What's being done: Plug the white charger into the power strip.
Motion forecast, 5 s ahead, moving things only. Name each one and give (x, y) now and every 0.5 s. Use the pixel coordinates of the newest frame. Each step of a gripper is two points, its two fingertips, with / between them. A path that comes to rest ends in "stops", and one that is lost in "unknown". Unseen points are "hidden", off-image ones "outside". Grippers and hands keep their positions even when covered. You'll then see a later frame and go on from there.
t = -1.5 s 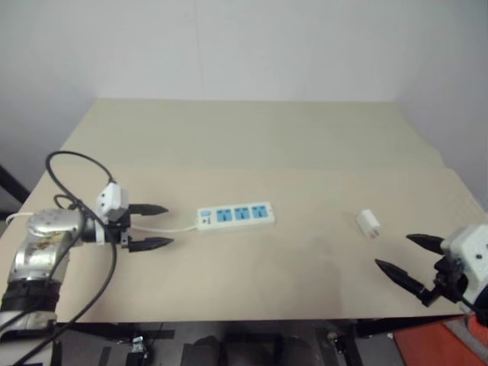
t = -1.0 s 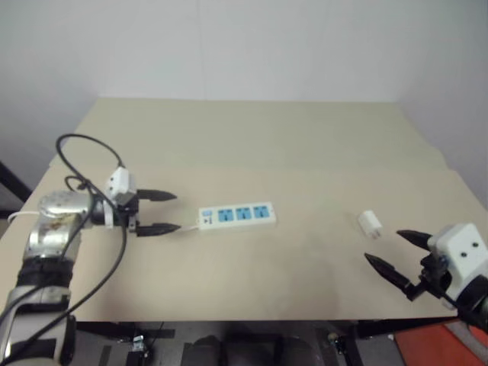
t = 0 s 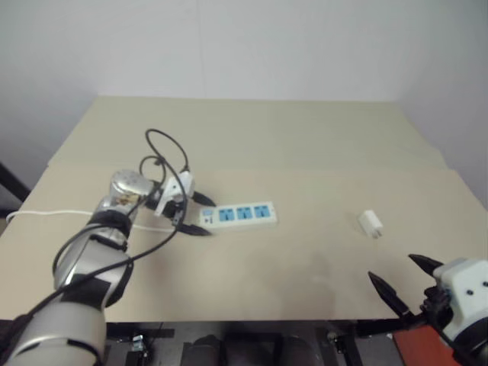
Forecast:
white power strip with blue sockets: (237, 217) (240, 216) (243, 215) (248, 212) (248, 213) (256, 224) (263, 228) (266, 230) stops
white charger: (370, 223) (373, 225) (377, 227) (377, 227) (377, 227) (379, 228) (383, 227) (382, 225) (381, 225) stops
left gripper: (216, 205)/(212, 234) (215, 206)/(216, 233) (213, 207)/(220, 233) (220, 204)/(226, 230) (217, 207)/(226, 229) (226, 213)/(230, 239) (233, 216)/(235, 242) (234, 218)/(237, 244) (235, 219)/(237, 246) stops
right gripper: (368, 271)/(408, 255) (370, 268)/(410, 252) (371, 265)/(413, 249) (371, 265)/(413, 249) (371, 267)/(413, 252) (374, 232)/(412, 216) (375, 198)/(402, 187) (368, 205)/(376, 198) (364, 215)/(368, 208) (364, 220)/(369, 213) (366, 221)/(375, 213)

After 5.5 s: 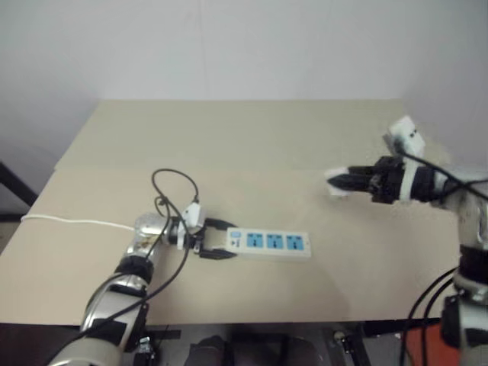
white charger: (338, 182) (293, 182) (264, 214) (249, 225) (243, 230) (251, 229) (248, 223) (242, 233) (247, 233) (249, 233) (253, 235)
left gripper: (237, 227)/(238, 255) (236, 234)/(236, 264) (236, 236)/(236, 266) stops
right gripper: (326, 181)/(335, 172) (283, 182)/(295, 170) (255, 218)/(264, 204) (242, 230)/(249, 214) (236, 235)/(243, 220) (244, 233)/(251, 219) (242, 226)/(249, 212) (234, 237)/(241, 223) (241, 237)/(247, 223) (242, 238)/(249, 223) (246, 240)/(253, 226)

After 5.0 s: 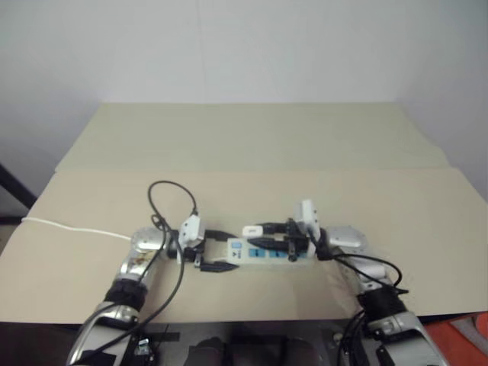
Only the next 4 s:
left gripper: (238, 237)/(239, 266) (238, 237)/(240, 266) (236, 235)/(239, 263) (236, 234)/(239, 263) (236, 234)/(239, 263) (238, 234)/(240, 264) (241, 233)/(243, 265) (242, 230)/(244, 263) (193, 217)/(190, 253)
right gripper: (246, 240)/(253, 226) (249, 242)/(255, 226) (250, 242)/(256, 226) (250, 241)/(256, 225) (252, 242)/(257, 225) (259, 245)/(263, 223) (268, 245)/(272, 219) (277, 246)/(281, 217) (352, 259)/(359, 225)

